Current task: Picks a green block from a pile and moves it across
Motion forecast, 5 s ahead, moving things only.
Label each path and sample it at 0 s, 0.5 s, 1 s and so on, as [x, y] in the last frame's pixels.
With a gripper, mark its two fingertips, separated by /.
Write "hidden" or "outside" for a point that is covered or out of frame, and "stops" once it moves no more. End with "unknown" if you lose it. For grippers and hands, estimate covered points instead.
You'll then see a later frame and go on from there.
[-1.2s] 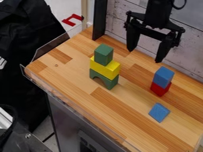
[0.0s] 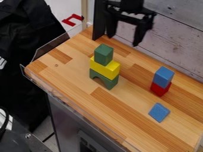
green cube: [104, 55] [104, 55] [104, 55] [103, 55] [122, 56] [146, 58] [162, 62] [166, 62] [166, 62] [165, 64] [164, 65]
black robot gripper: [110, 38]/[135, 46] [93, 38]/[117, 47] [90, 46]/[112, 54] [91, 51]/[111, 59] [111, 54]/[129, 62] [136, 58]/[153, 66] [154, 61]/[170, 71] [157, 61]/[174, 70] [157, 61]/[173, 69] [156, 62]/[172, 71] [155, 64]/[171, 73]

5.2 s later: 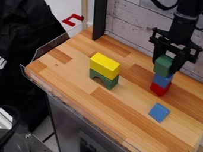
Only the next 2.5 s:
black robot gripper: [155, 65]/[171, 74] [154, 65]/[172, 76] [155, 52]/[180, 64] [150, 32]/[179, 42] [115, 28]/[141, 36] [103, 40]/[128, 50]

